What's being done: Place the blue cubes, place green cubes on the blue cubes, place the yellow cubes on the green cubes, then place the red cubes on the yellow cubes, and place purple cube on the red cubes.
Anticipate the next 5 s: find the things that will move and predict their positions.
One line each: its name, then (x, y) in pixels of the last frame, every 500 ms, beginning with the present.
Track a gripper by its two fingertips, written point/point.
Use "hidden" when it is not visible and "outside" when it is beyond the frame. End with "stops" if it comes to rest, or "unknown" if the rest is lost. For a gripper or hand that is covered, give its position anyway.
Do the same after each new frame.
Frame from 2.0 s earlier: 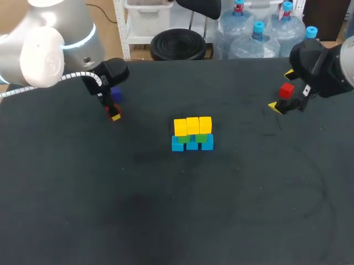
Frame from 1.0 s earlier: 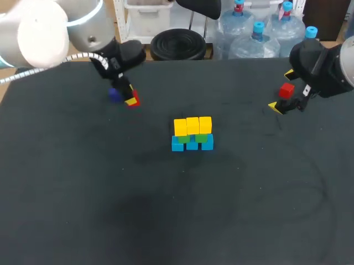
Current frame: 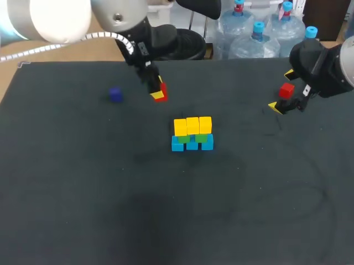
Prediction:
red cube: (160, 92) (174, 100) (179, 106) (183, 111) (187, 116) stops
robot's left gripper: (159, 87)/(160, 95) (172, 95)/(172, 103) (181, 105)/(181, 113) (186, 108)/(186, 116) (186, 110)/(187, 118) (186, 112)/(186, 120) (186, 112)/(186, 120) (186, 112)/(186, 120) (186, 103)/(188, 126) (177, 79)/(179, 104) (148, 59)/(156, 85)

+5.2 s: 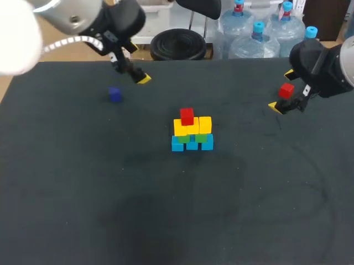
robot's left gripper: (135, 51)/(146, 79) (116, 46)/(132, 75) stops
robot's right gripper: (273, 106)/(288, 78) (273, 106)/(288, 78) (273, 106)/(288, 78) (296, 92)/(311, 63) (291, 84)/(308, 58) (288, 82)/(307, 62) (285, 85)/(302, 67) (284, 90)/(296, 72) (283, 94)/(292, 77) (284, 94)/(290, 83) (286, 91)/(289, 85)

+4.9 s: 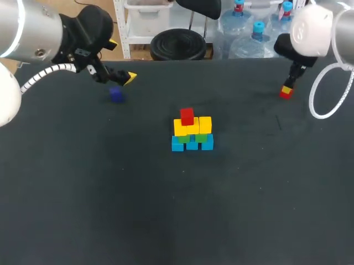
red cube: (287, 92) (281, 85) (273, 71) (257, 77) (241, 83) (225, 89) (218, 87) (220, 88) (213, 93) (207, 98) (203, 103)
robot's right gripper: (286, 91)/(289, 86) (281, 85)/(283, 79) (273, 71)/(274, 64) (260, 72)/(260, 65) (241, 81)/(240, 72) (225, 90)/(224, 81) (220, 89)/(219, 80) (221, 90)/(221, 81) (215, 95)/(214, 86) (204, 100)/(202, 92) (205, 102)/(204, 94)

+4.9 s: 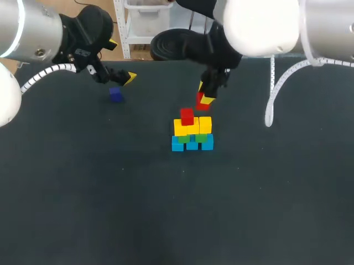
red cube: (203, 102) (203, 106) (202, 111) (201, 111) (201, 112) (200, 113) stops
robot's right gripper: (205, 102)/(203, 94) (207, 107)/(205, 99) (203, 111)/(201, 103) (202, 112)/(200, 104) (202, 113)/(200, 106) (200, 114)/(198, 107) (200, 114)/(198, 107) (199, 116)/(197, 107) (202, 115)/(197, 94) (205, 122)/(198, 100) (201, 121)/(196, 103)

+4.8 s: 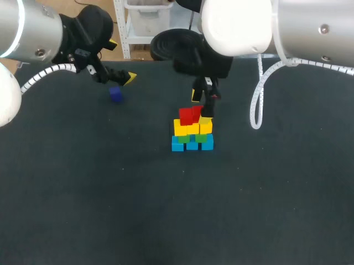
robot's right gripper: (203, 123)/(196, 102) (200, 118)/(197, 108) (200, 118)/(197, 109) (200, 120)/(196, 106) (201, 125)/(194, 104) (200, 123)/(194, 104) (198, 118)/(195, 109) (197, 121)/(192, 104) (196, 105)/(191, 82) (198, 100)/(195, 71) (219, 89)/(220, 57)

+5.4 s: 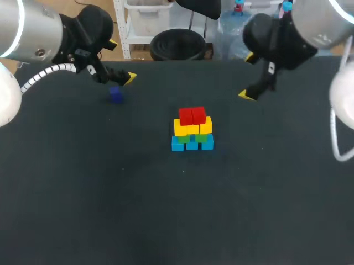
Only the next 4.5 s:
robot's left gripper: (115, 48)/(131, 76) (115, 48)/(131, 76) (115, 48)/(131, 76) (115, 48)/(131, 76) (114, 47)/(131, 75) (112, 59)/(125, 86) (116, 57)/(123, 81) (111, 78)/(117, 99) (112, 85)/(119, 105) (112, 84)/(117, 104)
robot's right gripper: (244, 95)/(250, 63) (258, 103)/(267, 69) (257, 103)/(268, 69) stops

